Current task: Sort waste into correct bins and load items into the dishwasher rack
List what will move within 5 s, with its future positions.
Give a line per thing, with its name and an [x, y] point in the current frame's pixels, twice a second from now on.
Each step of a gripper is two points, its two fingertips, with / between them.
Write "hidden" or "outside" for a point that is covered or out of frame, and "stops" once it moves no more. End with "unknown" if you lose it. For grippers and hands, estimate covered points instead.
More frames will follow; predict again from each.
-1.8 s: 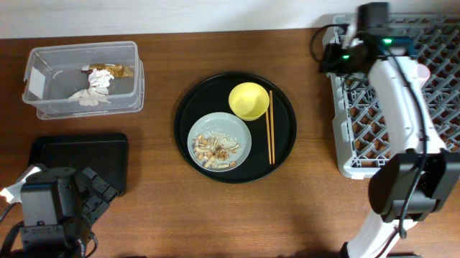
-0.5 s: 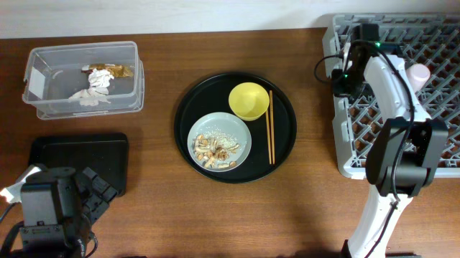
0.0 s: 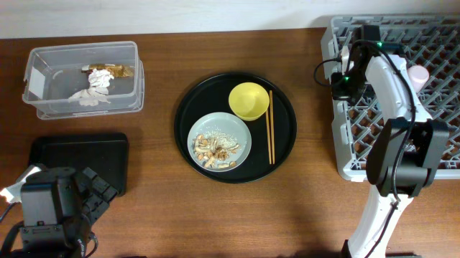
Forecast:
grey dishwasher rack: [403, 97] [396, 99] [391, 100] stops
yellow bowl: [249, 101] [249, 101] [249, 101] [249, 101] [249, 101] [250, 101] [250, 95] [249, 86] [361, 60] [416, 93] [409, 100]
pink cup: [414, 80] [404, 82] [396, 83] stops
robot's right gripper: [340, 99]/[341, 99] [336, 101]/[336, 101] [318, 105]/[323, 105] [308, 53]/[331, 52] [226, 84]/[247, 79] [218, 95]/[236, 92] [223, 106]/[230, 105] [232, 85]/[232, 85] [358, 35]/[358, 35] [412, 75]/[412, 75] [413, 81]/[413, 81]

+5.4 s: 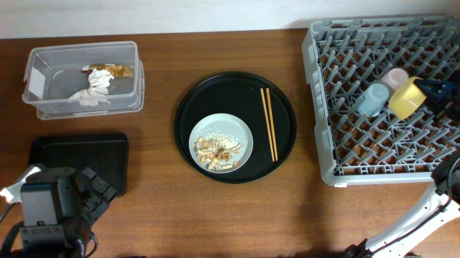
yellow bowl: [408, 98] [411, 113] [410, 127] stops
wooden chopstick: [267, 125] [267, 125] [267, 125] [267, 125] [267, 125] [265, 125] [264, 126] [283, 117] [308, 106] [328, 100] [328, 106]
robot's right gripper: [416, 82]/[416, 82] [445, 90]/[444, 99] [437, 75]/[440, 82] [278, 81]/[309, 78] [256, 111]/[265, 109] [258, 112]/[267, 111] [259, 114]/[266, 113] [275, 89]/[276, 89] [348, 57]/[348, 57] [328, 69]/[341, 70] [279, 87]/[293, 87]

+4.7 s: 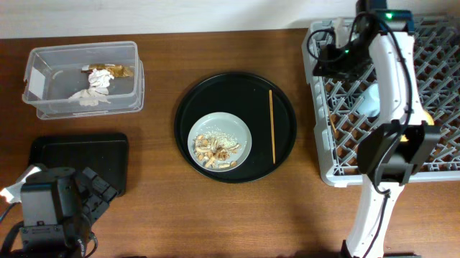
wooden chopstick: [272, 127] [272, 127] [274, 126] [293, 103] [313, 93] [329, 97] [328, 103] stops
robot's left gripper: [64, 216]/[98, 177] [64, 216]/[98, 177] [64, 216]/[98, 177] [64, 216]/[98, 177] [64, 216]/[98, 177] [64, 216]/[98, 177] [64, 216]/[98, 177] [64, 216]/[98, 177] [64, 216]/[98, 177] [67, 211]/[100, 173] [129, 189]/[159, 166]
robot's right gripper: [310, 75]/[324, 77] [267, 99]/[280, 99] [271, 119]/[278, 119] [283, 105]/[283, 105] [349, 56]/[351, 56] [332, 70]/[344, 71] [347, 74]/[363, 77] [363, 121]/[406, 136] [379, 148]/[417, 172] [399, 138]/[434, 166] [400, 138]/[434, 166]

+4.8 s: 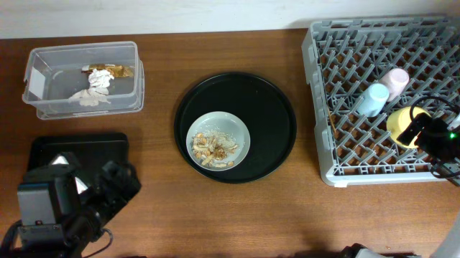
pale grey plate: [218, 141] [218, 141] [218, 141] [218, 141] [218, 141] [218, 141] [218, 141] [205, 136] [169, 125] [117, 126] [93, 137]
food scraps: [213, 148] [213, 148] [213, 148] [213, 148] [213, 148] [213, 148] [213, 148] [199, 142] [161, 132] [113, 132] hidden
robot's left gripper: [106, 200]/[135, 168] [169, 169]/[202, 158] [211, 144]/[251, 146] [241, 134]/[263, 131] [243, 134]/[258, 132] [246, 137]/[253, 137] [248, 138]/[248, 138] [240, 133]/[240, 133] [202, 109]/[202, 109] [135, 103]/[135, 103] [106, 112]/[106, 112]

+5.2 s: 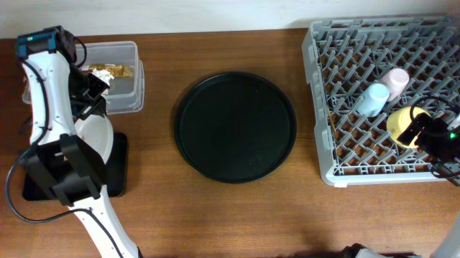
pale grey plate: [91, 141] [93, 143] [91, 142] [89, 139] [75, 140] [65, 142] [86, 140] [150, 130] [206, 122] [227, 123] [236, 123]
food scraps: hidden [85, 153] [86, 159] [88, 165] [90, 163] stops
robot's left gripper: [106, 117]/[106, 117] [103, 112]/[103, 112] [96, 114]/[96, 114] [80, 107]/[80, 107] [64, 106]/[64, 106] [43, 117]/[43, 117] [45, 106]/[45, 106] [185, 110]/[185, 110] [240, 105]/[240, 105] [253, 110]/[265, 110] [196, 105]/[232, 100]

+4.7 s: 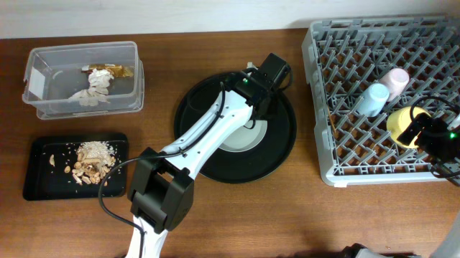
pale grey plate: [236, 123] [236, 123] [236, 123] [236, 123] [236, 123] [243, 116] [250, 110] [325, 72] [360, 53] [351, 56] [341, 65]
robot's left gripper: [250, 111]/[268, 111] [120, 103]/[159, 86] [84, 125]/[119, 101] stops
robot's right gripper: [400, 138]/[434, 166] [399, 137]/[433, 165] [340, 116]/[370, 133] [269, 127]/[287, 128] [261, 126]/[273, 128] [261, 127]/[270, 129] [272, 124]/[272, 124] [386, 61]/[387, 61] [398, 55]/[398, 55] [379, 57]/[379, 57] [371, 55]/[374, 55]

